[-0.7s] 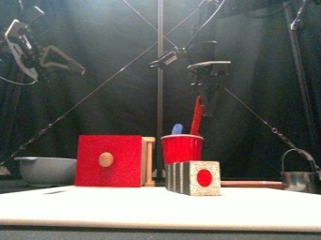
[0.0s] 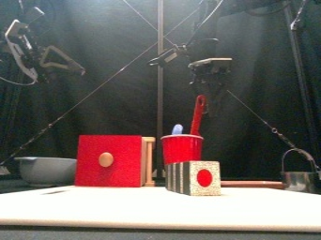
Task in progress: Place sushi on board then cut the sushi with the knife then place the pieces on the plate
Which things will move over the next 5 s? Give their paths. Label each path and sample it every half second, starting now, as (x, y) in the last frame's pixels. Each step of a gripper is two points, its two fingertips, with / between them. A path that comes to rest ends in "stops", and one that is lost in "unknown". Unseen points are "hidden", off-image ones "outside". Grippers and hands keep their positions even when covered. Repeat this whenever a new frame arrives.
red plastic knife: (193, 139) (193, 139) (193, 139) (193, 139) (191, 139) (188, 117) (190, 91) (184, 81) (183, 77) (183, 75) (185, 78)
blue plastic utensil: (175, 152) (175, 152) (175, 151) (175, 151) (182, 150) (191, 151) stops
robot's left gripper: (73, 76)/(73, 75) (73, 76)/(73, 75) (72, 77)/(72, 76) (72, 77)/(72, 76) (72, 77)/(72, 76) (72, 77)/(72, 76) (75, 72)/(75, 72) (79, 66)/(79, 65) (96, 60)/(93, 56) (119, 71)/(109, 52) (141, 85)/(136, 69)
robot's right gripper: (208, 114)/(198, 109) (198, 105)/(188, 100) (198, 109)/(190, 106) (200, 114)/(193, 111) (198, 114)/(194, 112) (196, 93)/(193, 91) (206, 64)/(204, 63) (209, 59)/(207, 61) (221, 62)/(218, 68) (226, 67)/(222, 73) (227, 68)/(223, 75)

